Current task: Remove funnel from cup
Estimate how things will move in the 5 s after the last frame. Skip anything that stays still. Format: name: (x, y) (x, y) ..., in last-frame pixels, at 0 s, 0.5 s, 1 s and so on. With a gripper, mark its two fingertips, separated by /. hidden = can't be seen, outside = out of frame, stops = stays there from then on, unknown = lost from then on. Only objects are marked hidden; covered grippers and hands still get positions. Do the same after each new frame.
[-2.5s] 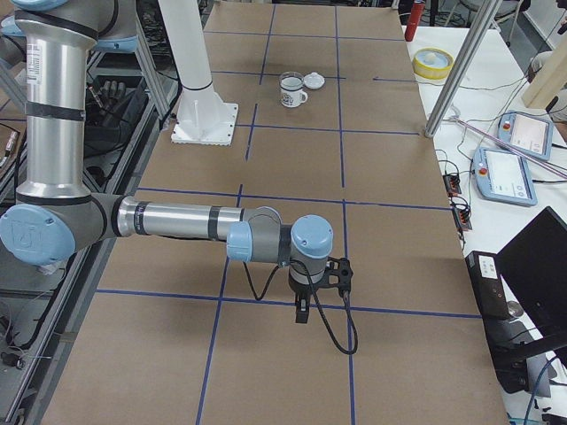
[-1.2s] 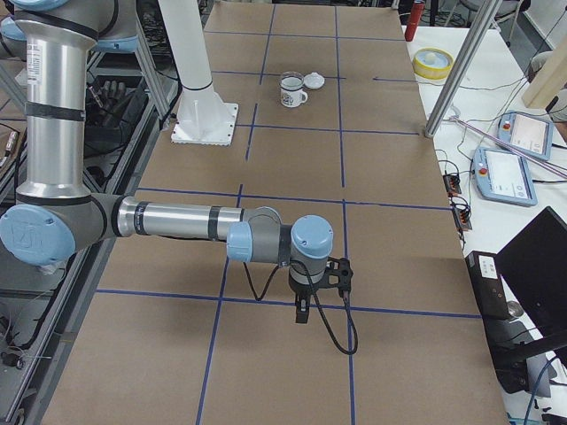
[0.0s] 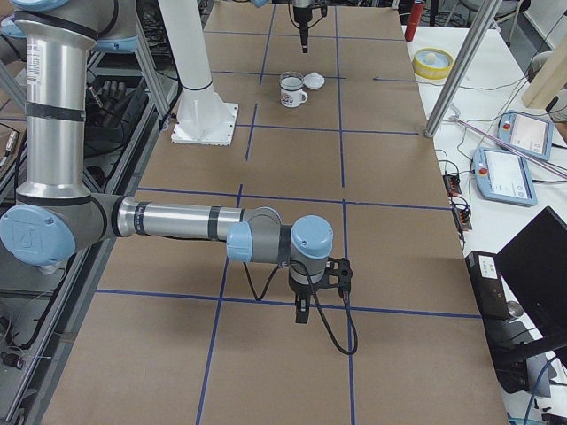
clear glass funnel: (291, 81) (291, 81) (291, 81) (291, 81) (292, 81) (293, 74) (298, 68) (317, 65) (337, 61) (355, 59) (363, 69)
robot's left gripper: (304, 46)/(304, 56) (297, 62)/(296, 73) (292, 76)/(291, 88) (293, 84)/(292, 94) (293, 89)/(293, 93) (293, 89)/(293, 90) (295, 74)/(295, 75) (314, 52)/(314, 52) (338, 52)/(338, 52) (362, 56)/(363, 56) (368, 64)/(369, 64)

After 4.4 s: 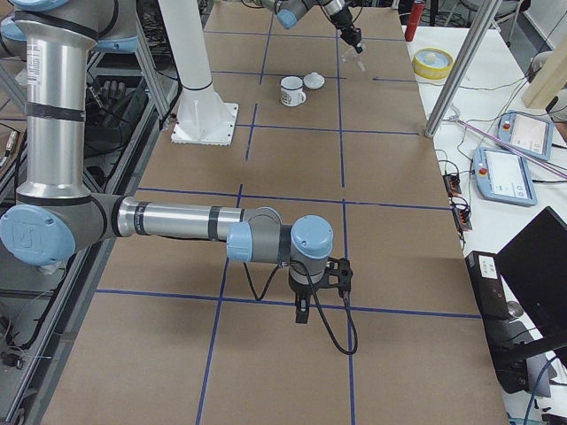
clear glass funnel: (353, 58) (362, 68) (360, 76) (360, 81) (360, 85) stops
robot's left gripper: (359, 55)/(359, 55) (369, 62)/(369, 62) (365, 72)/(365, 72) (363, 78)/(364, 77) (364, 80)/(364, 80) (364, 81)/(365, 80) (361, 83)/(368, 78) (357, 82)/(368, 75) (348, 74)/(359, 70) (332, 63)/(340, 66) (324, 59)/(325, 68)

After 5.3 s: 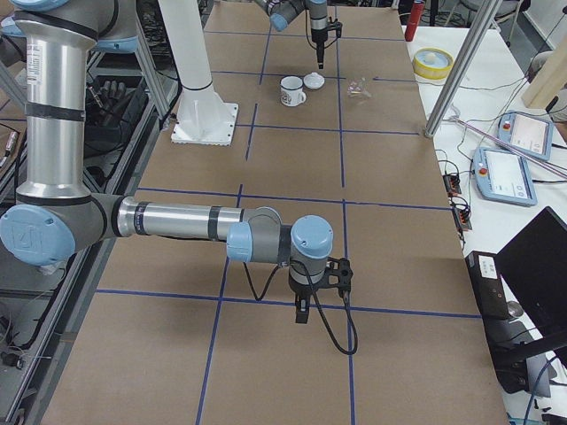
white lid with knob: (314, 81) (314, 81) (314, 81) (314, 81) (314, 81) (314, 81) (314, 81) (313, 73) (312, 60) (306, 62) (298, 69)
robot's left gripper: (321, 62)/(320, 72) (319, 67)/(318, 77) (318, 69)/(318, 79) (317, 72)/(317, 79) (314, 74)/(313, 81) (313, 76)/(313, 82) (313, 77)/(313, 81) (313, 76)/(313, 79) (311, 60)/(311, 63) (305, 47)/(306, 51) (291, 62)/(293, 66)

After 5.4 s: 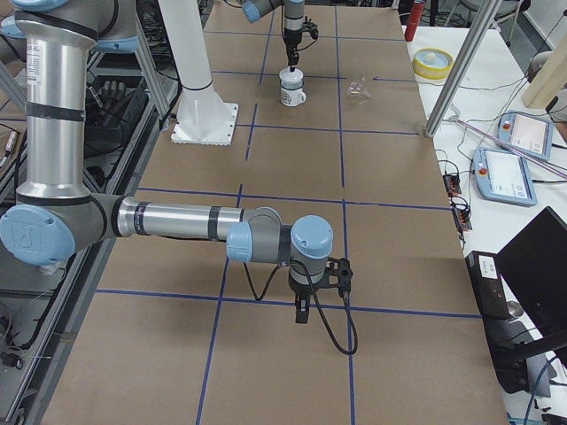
robot's left gripper: (289, 70)/(291, 74) (291, 73)/(292, 77) (292, 74)/(293, 79) (292, 74)/(293, 78) (292, 74)/(293, 79) (291, 71)/(294, 80) (291, 70)/(295, 80) (295, 73)/(298, 83) (298, 78)/(301, 87) stops

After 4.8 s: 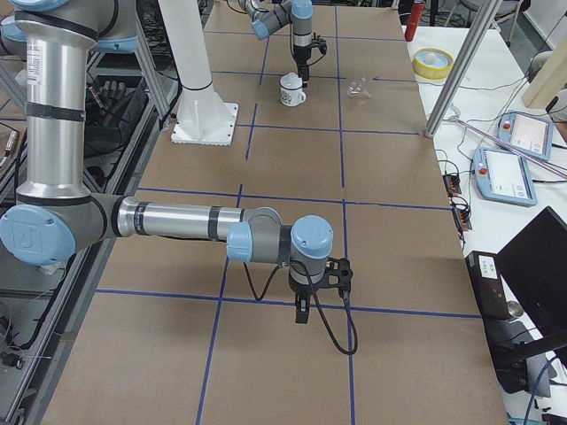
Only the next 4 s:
robot's left gripper: (300, 81)/(303, 90) (302, 78)/(306, 87) (323, 58)/(324, 66) (342, 30)/(340, 39) (353, 2)/(350, 12) outside/(337, 0) outside outside/(317, 0) outside/(317, 0)

